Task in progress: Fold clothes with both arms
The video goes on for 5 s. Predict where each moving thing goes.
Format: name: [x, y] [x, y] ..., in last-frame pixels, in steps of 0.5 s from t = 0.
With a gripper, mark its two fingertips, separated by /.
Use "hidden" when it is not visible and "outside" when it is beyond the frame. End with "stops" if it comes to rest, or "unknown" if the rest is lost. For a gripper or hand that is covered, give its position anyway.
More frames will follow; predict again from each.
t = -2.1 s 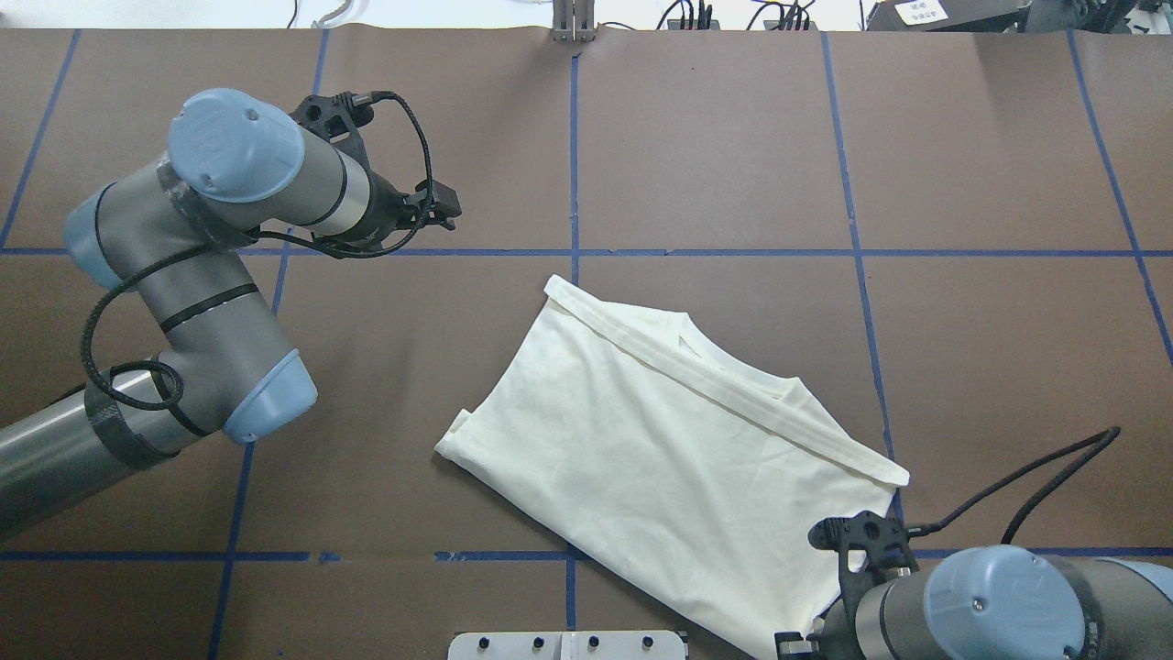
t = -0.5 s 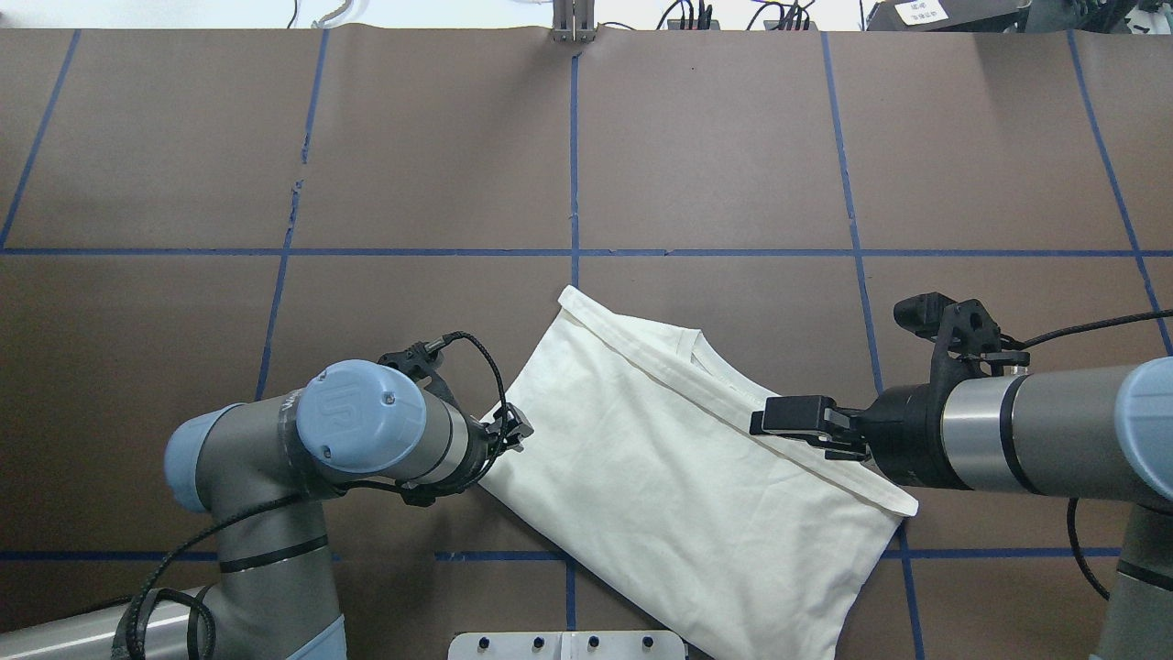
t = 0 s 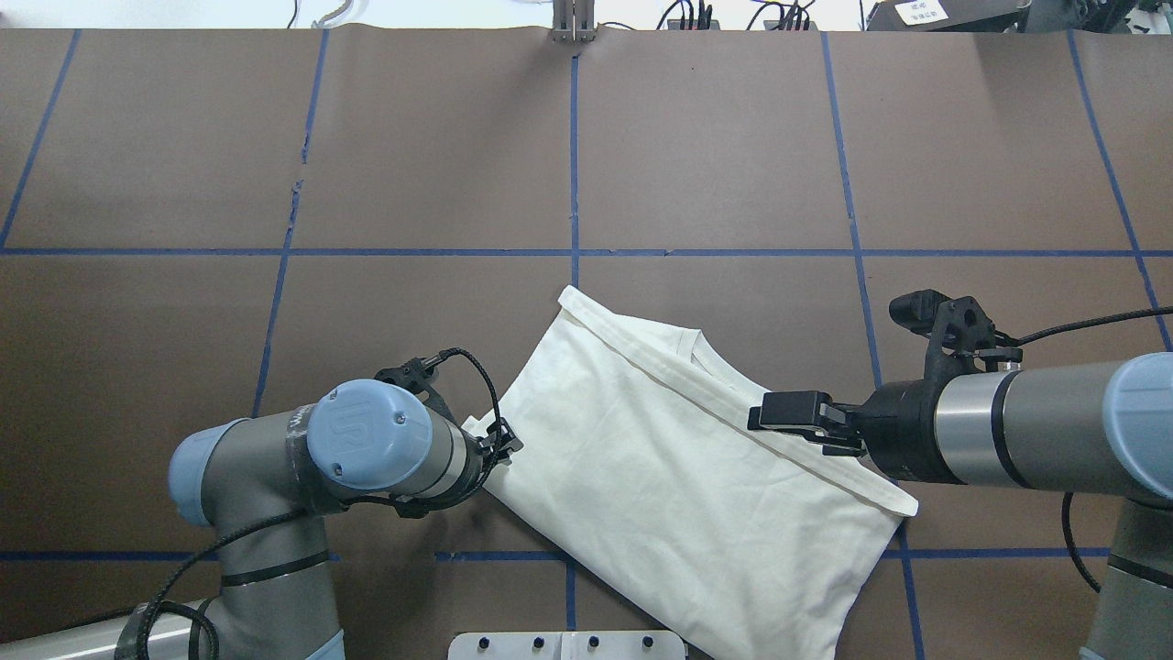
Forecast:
white T-shirt: [689, 471] [689, 471] [682, 466] [654, 445] [612, 399] [586, 356] [575, 334] stops
robot's left gripper: [452, 493]/[505, 458] [464, 487]/[494, 467] [476, 470]/[477, 470] [454, 405]/[455, 404] [445, 290]/[446, 290] [477, 200]/[478, 200] [480, 184]/[482, 183] [454, 177]/[493, 163] [390, 170]/[455, 156] [330, 222]/[406, 209] [314, 259]/[395, 247]
robot's right gripper: [752, 420]/[820, 443] [752, 420]/[821, 443] [754, 420]/[823, 443] [755, 420]/[823, 443] [757, 420]/[825, 443] [757, 418]/[825, 441] [756, 418]/[824, 441] [750, 414]/[817, 436] [716, 401]/[786, 418] [664, 408]/[739, 412] [647, 444]/[718, 443]

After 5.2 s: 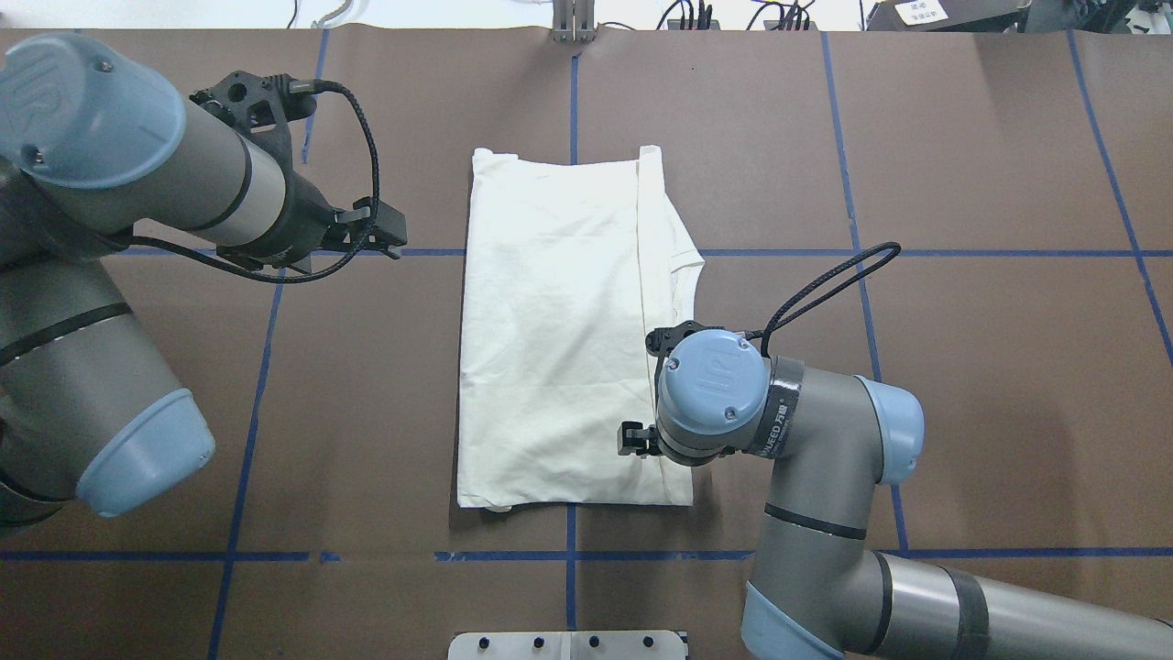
robot's left gripper: [313, 263]/[395, 250] [318, 273]/[399, 261] [321, 276]/[401, 264] [322, 278]/[403, 266] [327, 285]/[408, 274] [334, 293]/[414, 281] [343, 304]/[423, 292] [352, 323]/[432, 309] [407, 457]/[475, 424] [461, 523]/[515, 489] [457, 517]/[509, 485]
robot's right gripper: [647, 451]/[717, 449] [651, 459]/[721, 457] [657, 461]/[727, 458] [664, 454]/[733, 451] [679, 444]/[748, 438] [719, 436]/[788, 427] [734, 400]/[804, 391] [671, 358]/[742, 350] [647, 357]/[720, 353] [652, 360]/[727, 357] [654, 358]/[730, 356]

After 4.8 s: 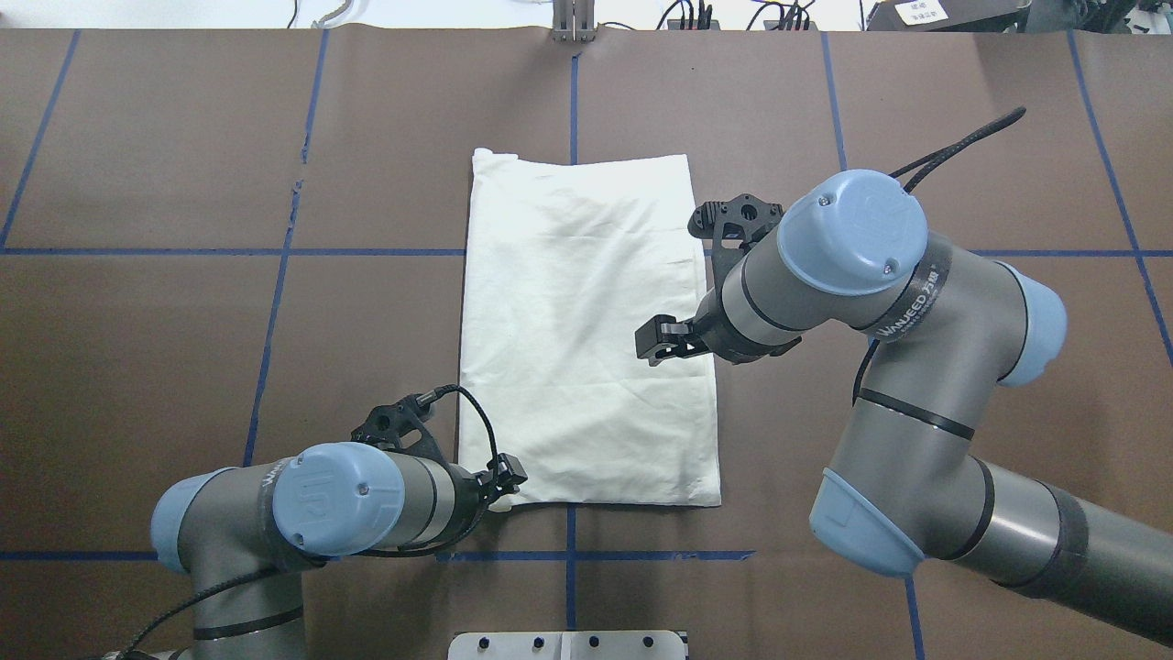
robot's left gripper: [461, 518]/[513, 485] [455, 517]/[505, 486] [464, 512]/[496, 491] [480, 500]/[482, 499] stops
robot's right gripper: [654, 358]/[729, 356] [655, 357]/[730, 356] [657, 357]/[732, 357] [660, 359]/[734, 358] [648, 397]/[722, 411] [626, 462]/[692, 496] [636, 464]/[695, 505] [644, 464]/[701, 505] [647, 469]/[693, 502] [651, 478]/[675, 495] [655, 480]/[656, 481]

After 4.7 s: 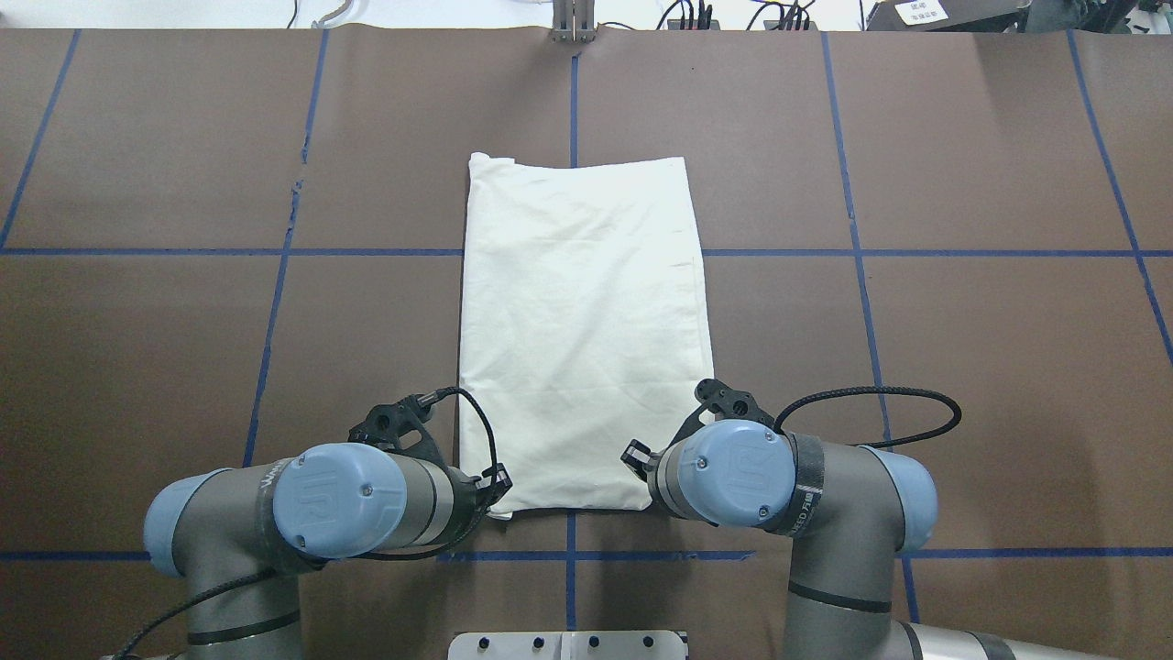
white T-shirt: [585, 337] [583, 343] [583, 371] [579, 381] [578, 367] [577, 337] [581, 313] [586, 300] stops
robot's left gripper: [481, 505]/[483, 504] [483, 504]/[485, 503] [483, 535]/[485, 534] [481, 582]/[483, 580] [470, 466]/[472, 464] [475, 317]/[477, 316] [462, 271]/[464, 270] [482, 253]/[484, 251] [427, 224]/[465, 198] [416, 247]/[470, 206] [301, 197]/[364, 175]
robot's right gripper: [658, 484]/[663, 487] [651, 480]/[653, 481] [655, 520]/[656, 521] [659, 536]/[661, 537] [661, 415]/[663, 416] [635, 299]/[636, 300] [640, 249]/[641, 250] [643, 238]/[646, 240] [659, 205]/[693, 231] [684, 171]/[742, 207] [858, 145]/[922, 163]

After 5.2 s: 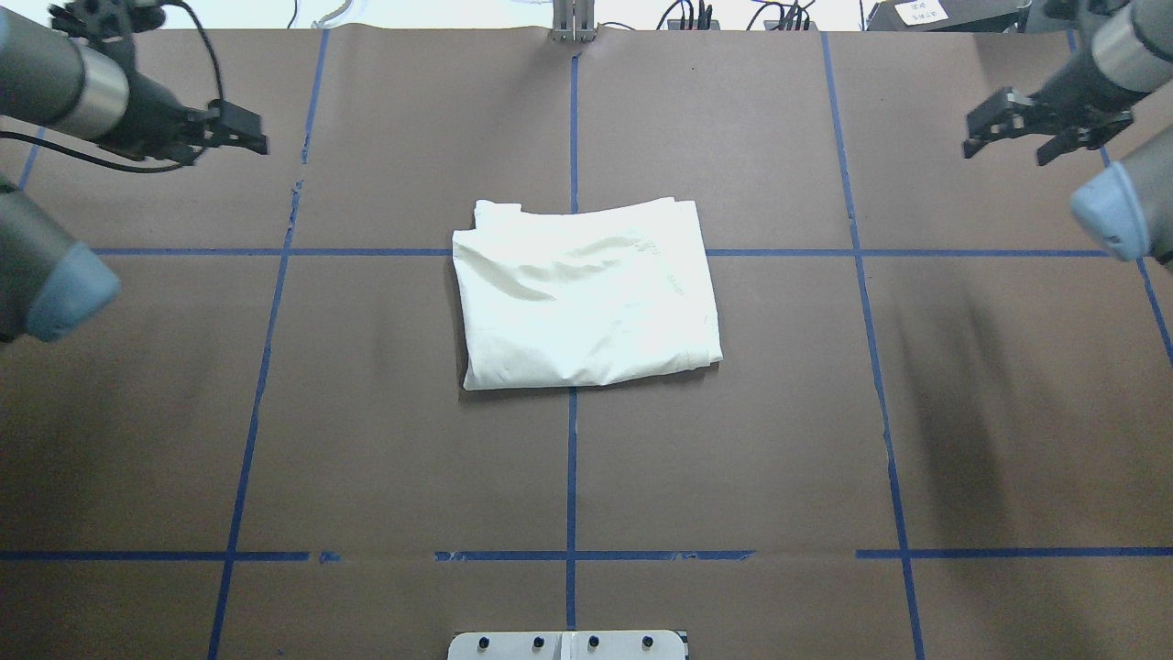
robot's left gripper: [193, 159]/[260, 150] outside outside outside outside outside outside outside stops
robot's right gripper: [971, 154]/[1039, 160] outside outside outside outside outside outside stops

